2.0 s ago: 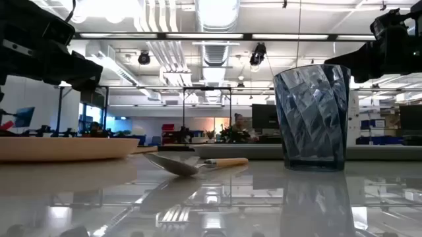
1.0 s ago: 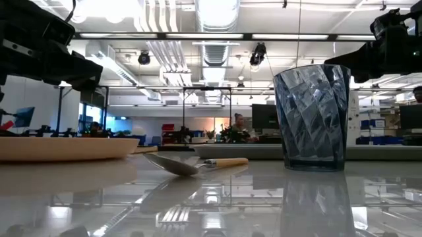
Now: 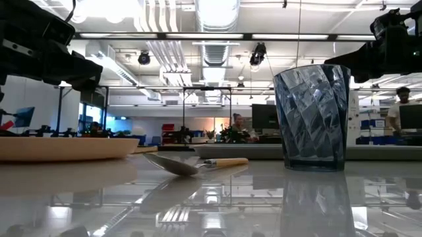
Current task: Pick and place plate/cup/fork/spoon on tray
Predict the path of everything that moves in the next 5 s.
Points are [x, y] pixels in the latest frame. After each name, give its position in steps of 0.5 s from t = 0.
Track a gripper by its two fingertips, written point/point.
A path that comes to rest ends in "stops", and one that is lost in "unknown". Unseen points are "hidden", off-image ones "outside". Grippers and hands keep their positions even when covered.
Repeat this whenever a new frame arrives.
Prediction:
robot's left gripper: [99, 79]/[99, 79] [99, 79]/[99, 79] [99, 79]/[99, 79] [101, 0]/[101, 0] outside outside [223, 15]/[223, 15] [234, 22]/[234, 22] [254, 7]/[254, 7] [269, 25]/[274, 14] [274, 50]/[284, 34]
robot's right gripper: [326, 81]/[326, 81] [326, 81]/[326, 81] [326, 81]/[326, 81] [326, 74]/[326, 74] [336, 32]/[336, 32] [347, 9]/[347, 9] stops

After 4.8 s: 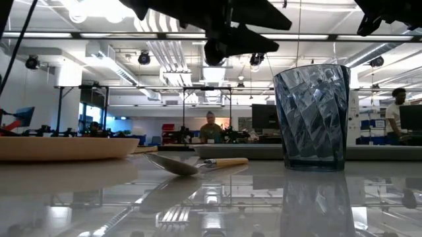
blue textured cup: [313, 117] [313, 117] [313, 117] [313, 117] [310, 116] [306, 114] [293, 108] [265, 95] [237, 93] [225, 117] [223, 126]
robot's left gripper: [275, 46]/[284, 27] [281, 58]/[292, 44] [278, 55]/[292, 42] [275, 70]/[289, 58] [276, 88]/[290, 80] [277, 90]/[284, 86] [285, 81]/[285, 81] [277, 29]/[277, 29] [220, 83]/[220, 83] [212, 105]/[212, 105] [209, 110]/[211, 109]

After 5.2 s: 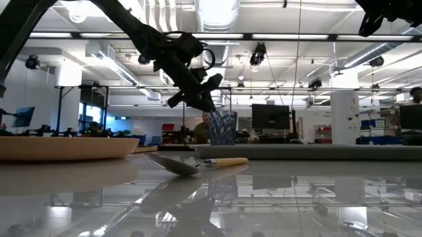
peach plate: [57, 149] [57, 149] [57, 149] [57, 149] [57, 149] [57, 149] [57, 148] [74, 138] [148, 108] [191, 112] [233, 116]
robot's left gripper: [209, 110]/[212, 109] [209, 86]/[212, 85] [190, 66]/[193, 63] [161, 56]/[167, 49] [83, 97]/[87, 97] [79, 116]/[84, 116] [62, 145]/[69, 149] [79, 134]/[80, 134] [160, 50]/[160, 49] [230, 5]/[230, 5] [265, 75]/[265, 75]
robot's right gripper: [344, 10]/[344, 10] [344, 10]/[344, 10] [343, 15]/[343, 15] [343, 15]/[343, 15] [344, 11]/[344, 11] [345, 10]/[345, 10] [345, 12]/[345, 12] [344, 16]/[344, 16] [344, 19]/[344, 19] [350, 13]/[350, 13] [350, 13]/[350, 13]

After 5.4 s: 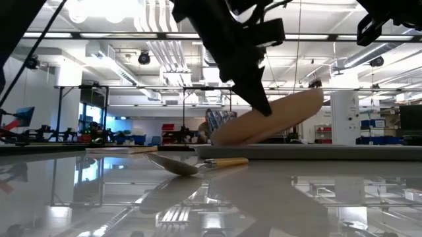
peach plate: [267, 118] [269, 130] [270, 142] stops
robot's left gripper: [265, 109]/[265, 109] [269, 113]/[269, 113] [267, 113]/[268, 114] [268, 80]/[269, 80] [237, 43]/[237, 41] [197, 27]/[197, 25] [183, 14]/[182, 13] [181, 17]/[181, 17] [180, 21]/[180, 21] stops
robot's right gripper: [350, 13]/[350, 13] [351, 12]/[351, 12] [351, 12]/[351, 12] [351, 12]/[351, 12] [348, 21]/[348, 21] [323, 73]/[323, 73] [315, 119]/[315, 119] [299, 103]/[299, 103] [314, 93]/[314, 93] [401, 95]/[401, 95] outside

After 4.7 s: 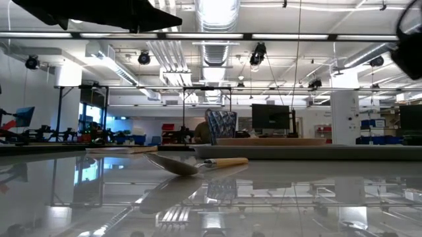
red-handled fork: hidden hidden hidden hidden hidden hidden [406, 98] [377, 101] [363, 124] hidden hidden
robot's right gripper: outside outside outside outside outside outside [418, 118]/[420, 119] [362, 114]/[364, 114] [346, 135]/[348, 135] [341, 149]/[343, 149] [337, 152]/[345, 151]

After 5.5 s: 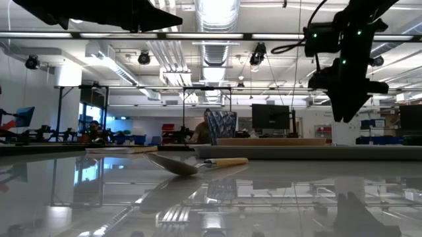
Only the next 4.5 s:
red-handled fork: hidden hidden hidden hidden hidden hidden [339, 119] [319, 80] [303, 48] [304, 45]
robot's right gripper: [332, 131]/[338, 132] [344, 132]/[344, 132] [356, 154]/[357, 154] [353, 148]/[363, 150] [355, 158]/[366, 160] [358, 163]/[359, 163] [340, 131]/[340, 131] [313, 87]/[313, 87] [307, 60]/[307, 61] [308, 65]/[308, 65]

